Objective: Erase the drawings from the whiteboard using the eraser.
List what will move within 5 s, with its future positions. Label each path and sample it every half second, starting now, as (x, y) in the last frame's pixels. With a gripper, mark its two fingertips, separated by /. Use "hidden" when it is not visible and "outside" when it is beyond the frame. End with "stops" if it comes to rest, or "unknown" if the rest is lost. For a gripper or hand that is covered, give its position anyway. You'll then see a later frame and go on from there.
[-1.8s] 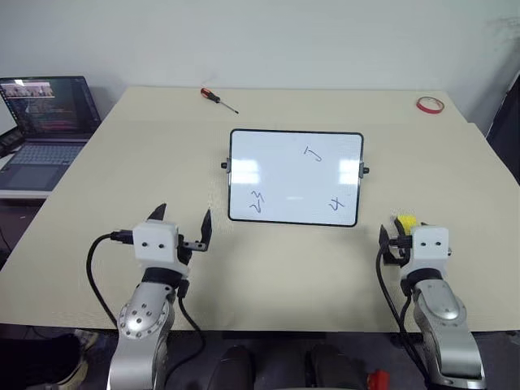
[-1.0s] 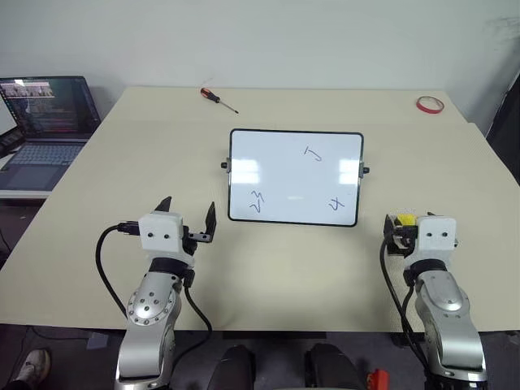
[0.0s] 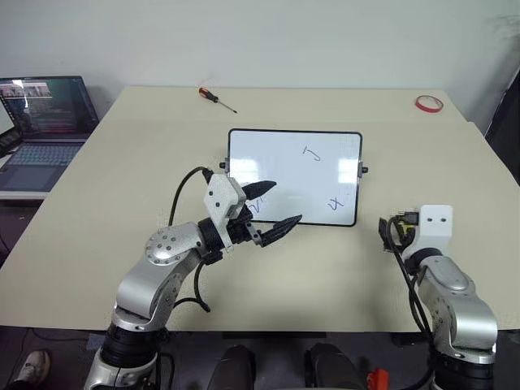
yellow and black eraser: (405, 231) (405, 231) (405, 231) (407, 230) (410, 224) (401, 215) (362, 197) (347, 201) (341, 212) (348, 217) (351, 213)
left gripper: (276, 183)/(302, 215) (280, 194)/(301, 227) (283, 204)/(300, 239) (286, 213)/(299, 248) (286, 209)/(301, 244) (278, 206)/(297, 238) (273, 210)/(296, 238) (274, 207)/(297, 236) stops
right gripper: (380, 218)/(419, 217) (384, 219)/(422, 218) (388, 220)/(424, 220) (393, 220)/(425, 221) (398, 215)/(421, 217) (388, 207)/(411, 207) (348, 192)/(371, 189) (334, 198)/(355, 192) (330, 211)/(350, 203) (336, 216)/(356, 208) (339, 212)/(359, 204)

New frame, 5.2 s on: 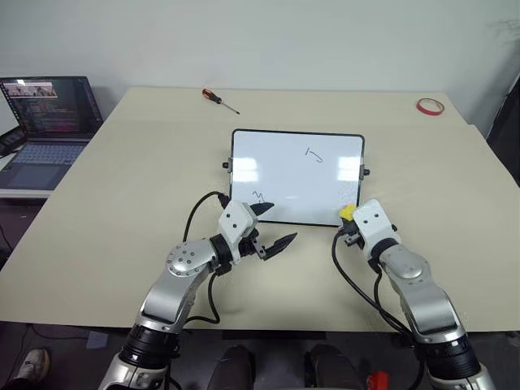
yellow and black eraser: (353, 216) (357, 223) (351, 186) (326, 152) (314, 152) (311, 150) (314, 152) (338, 173) (325, 162) (316, 141) (325, 160)
left gripper: (275, 204)/(297, 233) (271, 197)/(296, 226) (253, 180)/(283, 204) (258, 178)/(286, 203) (260, 179)/(288, 203) (262, 180)/(289, 204) (262, 182)/(290, 206) stops
right gripper: (341, 216)/(361, 207) (346, 223)/(366, 215) (338, 185)/(359, 178) (314, 152)/(333, 141) (302, 153)/(319, 141) (300, 152)/(317, 140) (303, 154)/(320, 141) (327, 175)/(344, 163) (314, 163)/(331, 151) (305, 143)/(322, 129) (315, 163)/(331, 150)

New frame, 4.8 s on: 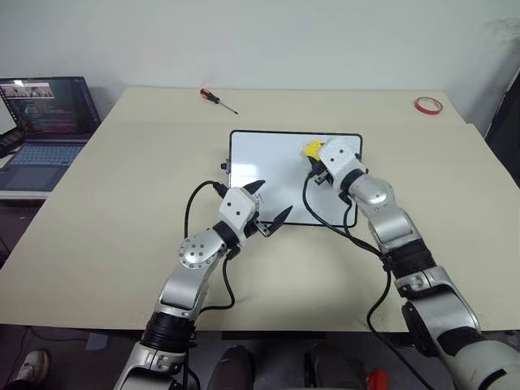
yellow and black eraser: (318, 153) (336, 171) (331, 166) (331, 168) (332, 173) (322, 187) (312, 200) (285, 189) (264, 184) (260, 202) (265, 188)
left gripper: (266, 180)/(292, 206) (266, 181)/(292, 206) (268, 181)/(295, 206) (268, 182)/(295, 207) (268, 182)/(295, 207) (248, 195)/(278, 216) (228, 209)/(262, 225) (217, 216)/(252, 228) (211, 219)/(247, 229) (213, 217)/(248, 226) (210, 214)/(246, 224)
right gripper: (307, 156)/(323, 143) (326, 174)/(341, 161) (320, 167)/(337, 156) (321, 170)/(337, 158) (323, 177)/(338, 163) (311, 189)/(326, 176) (300, 201)/(314, 188) (272, 190)/(286, 177) (253, 187)/(265, 172) (251, 206)/(261, 191) (257, 193)/(267, 177)

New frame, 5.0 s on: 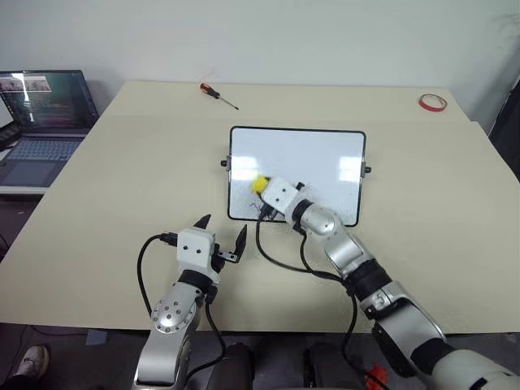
yellow and black eraser: (265, 188) (253, 213) (261, 211) (265, 214) (268, 194) (297, 180) (360, 180) (421, 202) (416, 218) (413, 225) (413, 225)
left gripper: (210, 214)/(246, 224) (208, 224)/(244, 232) (209, 221)/(245, 229) (210, 217)/(245, 227) (210, 217)/(246, 227) (224, 203)/(258, 218) (267, 189)/(292, 216) (318, 196)/(329, 234) (329, 202)/(335, 240) (333, 203)/(338, 242) (300, 180)/(312, 217)
right gripper: (257, 193)/(267, 177) (245, 219)/(252, 202) (254, 217)/(260, 201) (258, 221)/(262, 205) (261, 200)/(268, 183) (288, 184)/(299, 169) (349, 180)/(367, 169) (408, 198)/(429, 193) (403, 214)/(426, 210) (397, 219)/(429, 216) (405, 207)/(443, 207)

